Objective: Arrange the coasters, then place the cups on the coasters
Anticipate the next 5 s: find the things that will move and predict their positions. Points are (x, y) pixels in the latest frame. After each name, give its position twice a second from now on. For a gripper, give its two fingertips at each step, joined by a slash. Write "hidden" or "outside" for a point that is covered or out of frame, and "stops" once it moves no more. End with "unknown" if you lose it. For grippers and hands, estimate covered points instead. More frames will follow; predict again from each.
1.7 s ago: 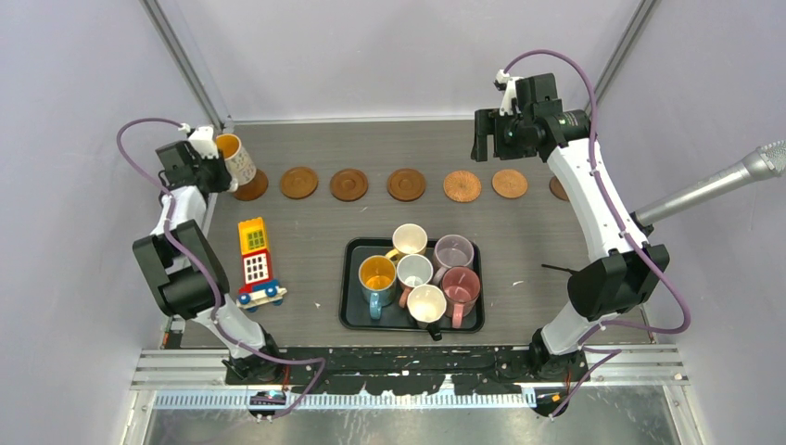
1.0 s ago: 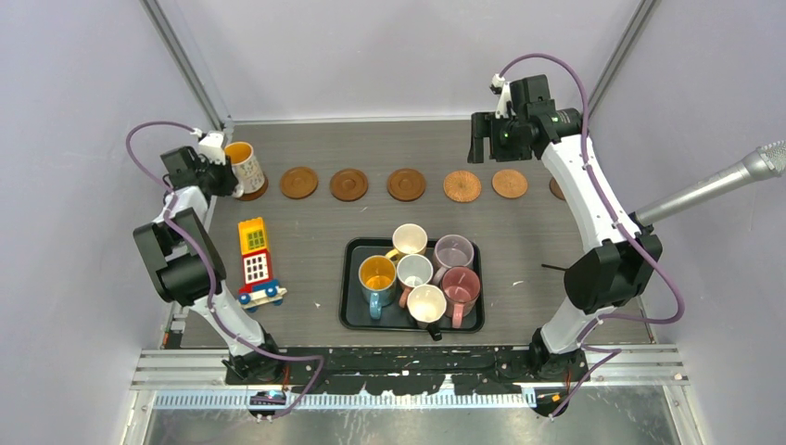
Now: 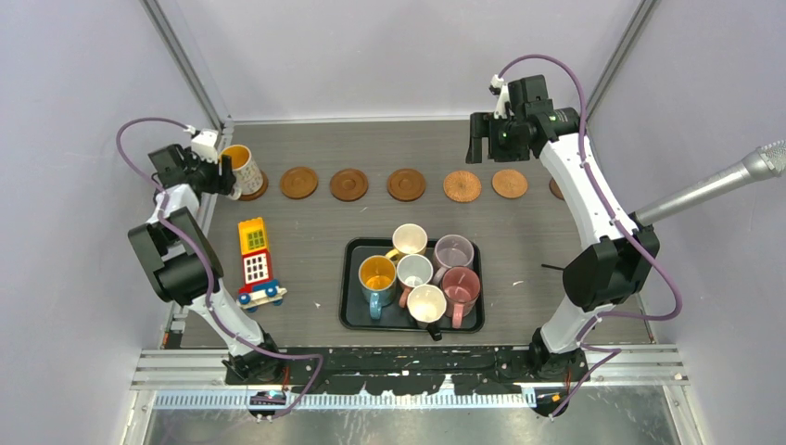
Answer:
blue mug with orange interior: (377, 283) (377, 283) (377, 283) (378, 283) (379, 283) (378, 281) (370, 266) (366, 259) (362, 257) (355, 254) (337, 236)
robot's left gripper: (214, 174)/(235, 179) (204, 171)/(237, 179) (301, 223)/(322, 249) (335, 267)/(350, 299) (352, 268)/(375, 296) (350, 274)/(378, 300) (337, 259)/(360, 275) (344, 263)/(359, 274) (348, 266)/(354, 271) (339, 264)/(345, 269) (317, 239)/(324, 243)
robot's right gripper: (468, 161)/(498, 159) (468, 163)/(498, 161) (467, 165)/(497, 161) (466, 173)/(495, 170) (467, 179)/(496, 177) stops

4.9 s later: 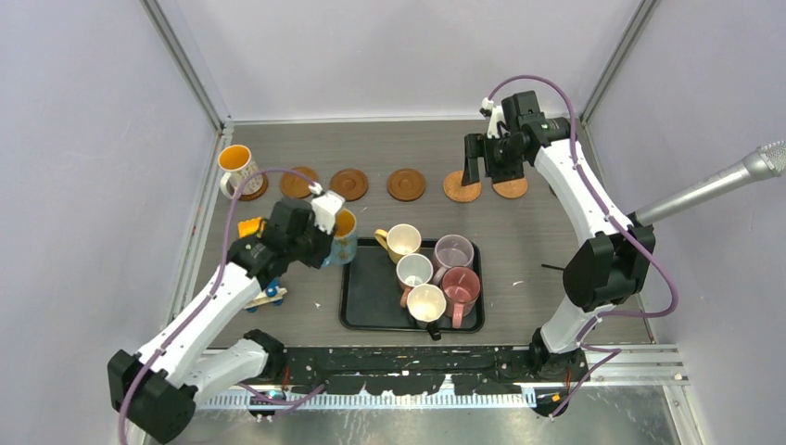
blue mug with orange interior: (339, 238) (324, 214) (308, 189) (293, 164) stops
robot's left gripper: (322, 246)/(328, 250) (285, 181)/(292, 183) (282, 173)/(288, 174) (279, 171)/(285, 174) (281, 178)/(287, 181) (277, 178)/(290, 184) (263, 158)/(287, 171) (332, 198)/(344, 224) (360, 239)/(363, 268) (381, 214)/(378, 241) (385, 237)/(382, 252)
robot's right gripper: (464, 183)/(492, 181) (460, 177)/(488, 175) (460, 178)/(488, 175) (460, 178)/(487, 175) (460, 179)/(487, 176) (460, 179)/(487, 176) (460, 179)/(488, 175) (467, 193)/(493, 186) (474, 208)/(500, 199) stops

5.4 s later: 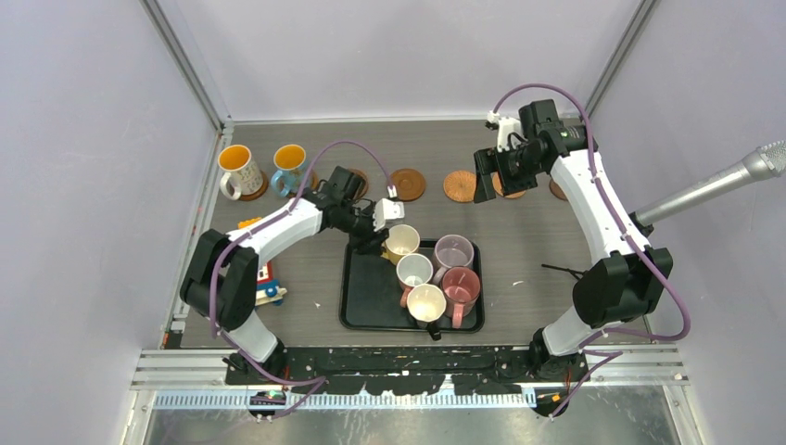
yellow mug with cream interior: (400, 243) (399, 244) (397, 232) (416, 180) (440, 156) (453, 166) (462, 169) stops
robot's left gripper: (381, 240)/(382, 253) (384, 245)/(385, 254) (378, 245)/(379, 250) (401, 169)/(404, 173) (427, 163)/(431, 165) (442, 173)/(446, 176) (451, 177)/(455, 179) (452, 178)/(456, 181) (444, 177)/(463, 190) (422, 164)/(450, 183) (363, 234)/(382, 263)
robot's right gripper: (476, 200)/(503, 193) (477, 198)/(504, 192) (478, 196)/(505, 191) (491, 158)/(522, 159) (508, 126)/(542, 136) (513, 125)/(546, 135) (511, 128)/(544, 138) (510, 130)/(542, 141) (510, 132)/(542, 142) (507, 133)/(538, 143) (503, 138)/(534, 148)

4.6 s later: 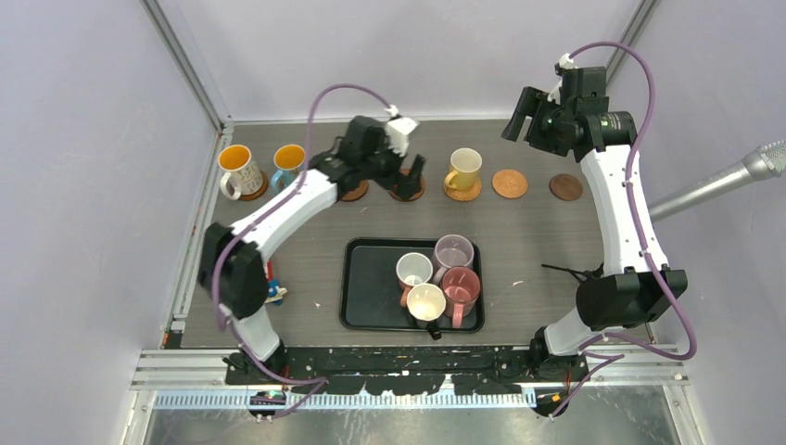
salmon mug with white interior: (414, 275) (414, 275) (414, 275) (415, 268) (414, 261) (415, 261) (411, 255) (411, 238) (461, 182) (501, 167) (508, 167)
robot's left gripper: (396, 169)/(422, 189) (366, 253)/(382, 282) (380, 277)/(396, 306) (388, 274)/(407, 299) (379, 262)/(395, 281) (387, 265)/(399, 282) (397, 264)/(399, 267) (391, 252)/(394, 257) (442, 197)/(445, 202) (482, 179)/(485, 182) (490, 184)/(493, 188)
robot's right gripper: (505, 134)/(536, 144) (502, 139)/(533, 149) (501, 149)/(532, 159) (502, 149)/(533, 159) (502, 149)/(533, 159) (502, 149)/(533, 159) (502, 151)/(533, 161) (503, 147)/(534, 157) (515, 104)/(549, 113) (532, 91)/(566, 102) (533, 91)/(567, 102)

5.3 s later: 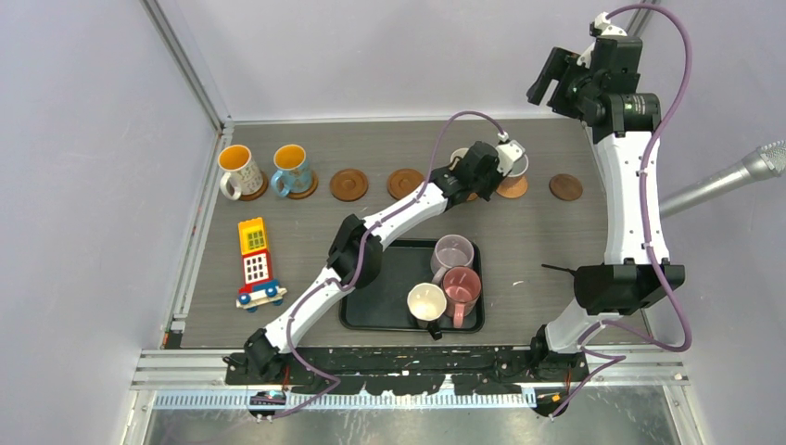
robot's left gripper: (495, 183)/(499, 186) (498, 181)/(501, 185) (497, 185)/(501, 189) (498, 183)/(502, 187) (499, 182)/(502, 186) (502, 178)/(505, 182) (502, 178)/(505, 182) (503, 169)/(512, 177) (497, 169)/(516, 186) (483, 160)/(509, 183) (412, 192)/(433, 217)
robot's right gripper: (530, 92)/(563, 103) (528, 93)/(561, 104) (528, 94)/(561, 104) (526, 96)/(558, 106) (527, 96)/(559, 106) (527, 96)/(559, 107) (527, 97)/(559, 108) (526, 99)/(558, 110) (525, 99)/(557, 110) (522, 99)/(553, 110) (518, 107)/(548, 118)

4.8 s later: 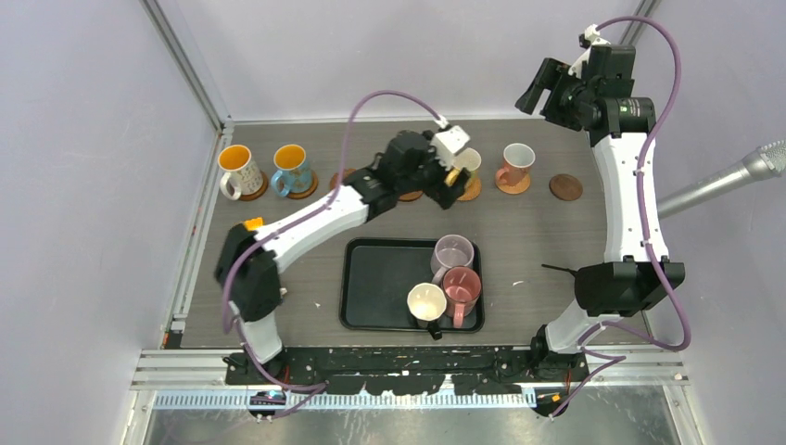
lilac mug: (453, 257) (453, 257) (453, 257) (457, 257) (456, 257) (457, 257) (452, 255) (428, 253) (408, 221) (365, 180) (346, 168)
robot's left gripper: (442, 166)/(466, 191) (406, 241)/(422, 265) (420, 255)/(437, 278) (420, 255)/(432, 270) (408, 252)/(420, 271) (428, 253)/(438, 268) (433, 261)/(436, 266) (410, 260)/(414, 265) (395, 234)/(398, 238) (349, 189)/(355, 192) (334, 181)/(340, 184)

